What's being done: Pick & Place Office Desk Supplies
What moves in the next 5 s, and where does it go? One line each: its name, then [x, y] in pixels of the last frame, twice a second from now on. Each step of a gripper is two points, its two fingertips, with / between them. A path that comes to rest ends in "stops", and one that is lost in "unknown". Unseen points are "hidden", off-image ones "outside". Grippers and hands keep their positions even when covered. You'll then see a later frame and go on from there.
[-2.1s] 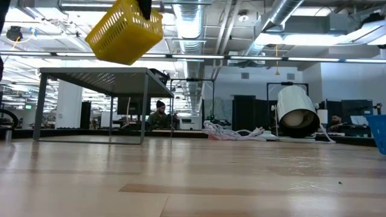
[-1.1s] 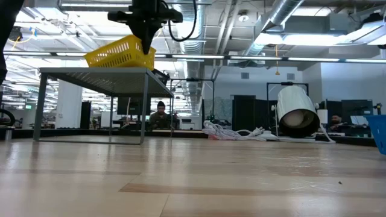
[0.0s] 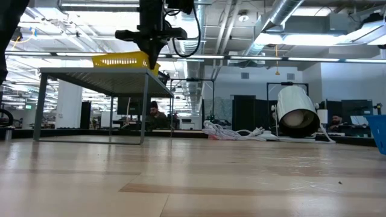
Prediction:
robot's left gripper: [150, 68]/[150, 68] [151, 68]/[153, 68] [149, 68]/[156, 68] [148, 43]/[155, 41] outside outside [152, 4]/outside outside outside stops

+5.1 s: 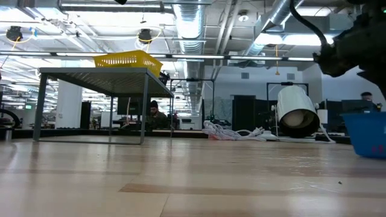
blue plastic basket: [371, 135] [346, 136] [238, 121] [231, 124] [225, 128] [218, 132] [218, 132] [218, 132] [218, 132] [218, 132] [216, 122]
robot's left gripper: outside outside outside outside outside outside [139, 26]/[139, 11] [177, 49]/[185, 36] [179, 67]/[190, 62] [176, 70]/[190, 65] [155, 83]/[179, 79]
robot's right gripper: outside [353, 136]/[353, 136] [224, 111]/[224, 111] [209, 111]/[210, 112] [193, 99]/[201, 111] [194, 27]/[203, 49] outside outside outside outside outside

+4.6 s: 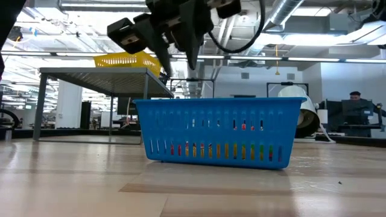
blue plastic basket: [218, 132] [215, 119] [212, 106] [216, 115] [221, 128] [223, 131] [224, 125] [184, 69] [133, 2] [103, 24] [106, 33]
robot's left gripper: [170, 73]/[188, 66] [156, 83]/[178, 79] [165, 102]/[184, 98] [151, 104]/[171, 100] [145, 118]/[165, 115] [143, 140]/[164, 136] [166, 144]/[167, 144] [174, 91]/[174, 91] [94, 4]/[94, 4] [69, 29]/[69, 29] [77, 43]/[77, 43]

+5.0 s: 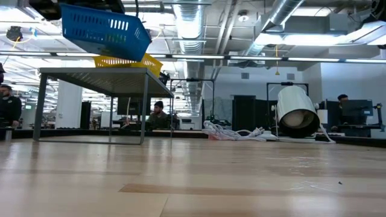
blue plastic basket: [106, 33] [103, 38] [102, 42] [104, 45] [106, 46] [108, 47] [108, 49] [108, 51] [114, 52] stops
robot's left gripper: [77, 43]/[77, 43] [75, 43]/[75, 43] [71, 52]/[71, 52] [75, 54]/[75, 54] [78, 55]/[78, 55] [78, 55]/[79, 55] [78, 55]/[79, 55] [76, 56]/[84, 57] [88, 58]/[95, 57] [83, 56]/[90, 55] [85, 50]/[92, 49]

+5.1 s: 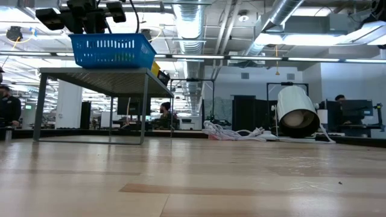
robot's left gripper: [85, 50]/[92, 49] [83, 45]/[90, 43] [90, 1]/outside outside outside outside stops

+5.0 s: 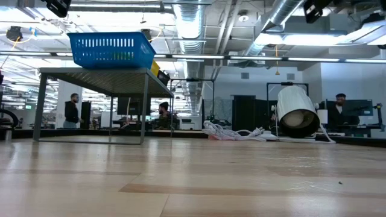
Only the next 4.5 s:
robot's right gripper: outside [306, 10]/[303, 15] [304, 30]/[301, 34] [306, 36]/[302, 40] [306, 35]/[303, 40] [306, 35]/[303, 40] [308, 34]/[304, 39] [313, 20]/[308, 26] [317, 21]/[311, 27] [313, 42]/[308, 48]

